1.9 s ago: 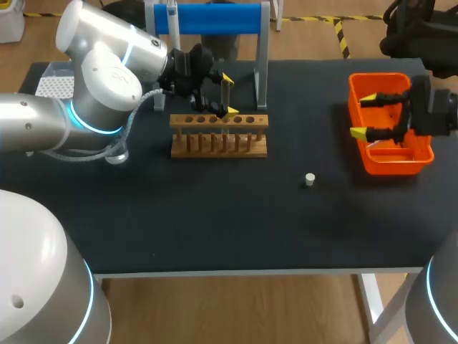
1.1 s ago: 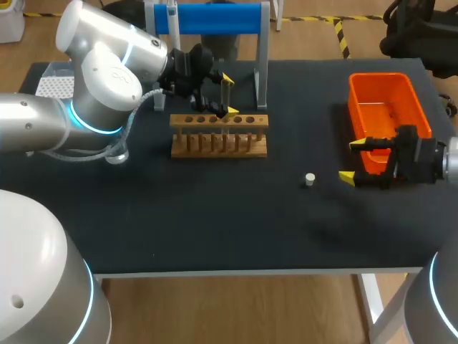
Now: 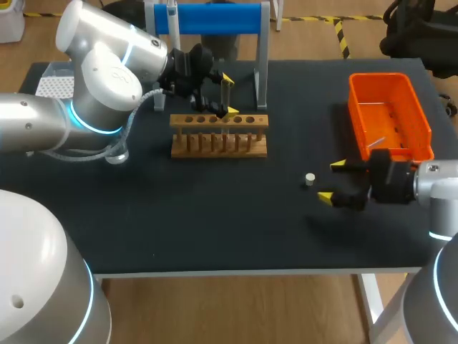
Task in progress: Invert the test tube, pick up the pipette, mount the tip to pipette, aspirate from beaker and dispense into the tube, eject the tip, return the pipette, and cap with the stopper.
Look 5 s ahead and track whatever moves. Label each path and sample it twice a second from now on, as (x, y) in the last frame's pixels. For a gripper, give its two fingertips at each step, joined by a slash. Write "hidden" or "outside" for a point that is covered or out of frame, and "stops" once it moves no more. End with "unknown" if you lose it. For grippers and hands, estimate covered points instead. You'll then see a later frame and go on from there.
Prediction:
small white stopper: (310, 179) (310, 179) (310, 179) (310, 179) (310, 179) (310, 179) (310, 179) (310, 179) (310, 179) (310, 179) (308, 168)
robot's right gripper: (317, 194)/(328, 170) (308, 195)/(319, 171) (304, 190)/(316, 169) (303, 187)/(313, 168) (303, 183)/(310, 170) (303, 183)/(310, 171) (303, 182)/(309, 172) (302, 183)/(309, 172) (303, 182)/(308, 173) (304, 179)/(307, 175) (302, 169)/(305, 165)

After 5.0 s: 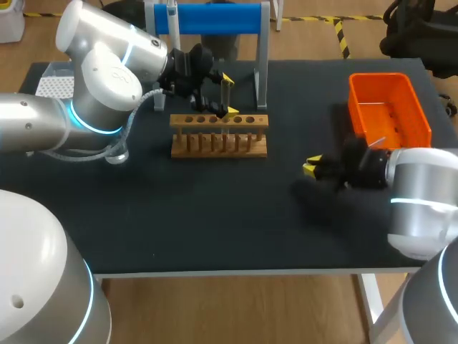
small white stopper: (308, 168) (307, 132) (293, 105) (273, 88) (263, 84) (253, 79) (243, 76) (236, 76) (231, 77) stops
robot's right gripper: (302, 169)/(305, 165) (302, 132)/(304, 127) (288, 104)/(289, 99) (269, 88)/(270, 83) (254, 81)/(254, 76) (246, 76)/(246, 72) (238, 75)/(238, 71) (231, 74)/(231, 70) (226, 76)/(226, 71) (224, 79)/(224, 75) (223, 79)/(223, 74)

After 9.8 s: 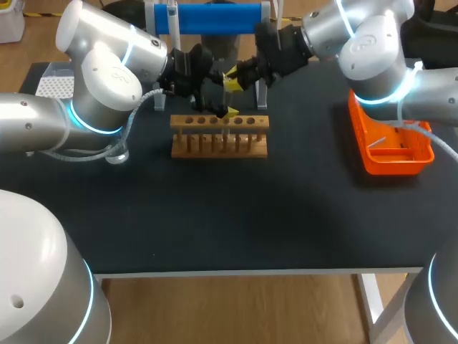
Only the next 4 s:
robot's right gripper: (225, 88)/(224, 83) (237, 89)/(237, 66) (244, 79)/(242, 61) (233, 70)/(233, 69) (225, 74)/(225, 74) (220, 76)/(220, 76) (218, 78)/(218, 78) (217, 79)/(217, 79) (223, 65)/(223, 65)

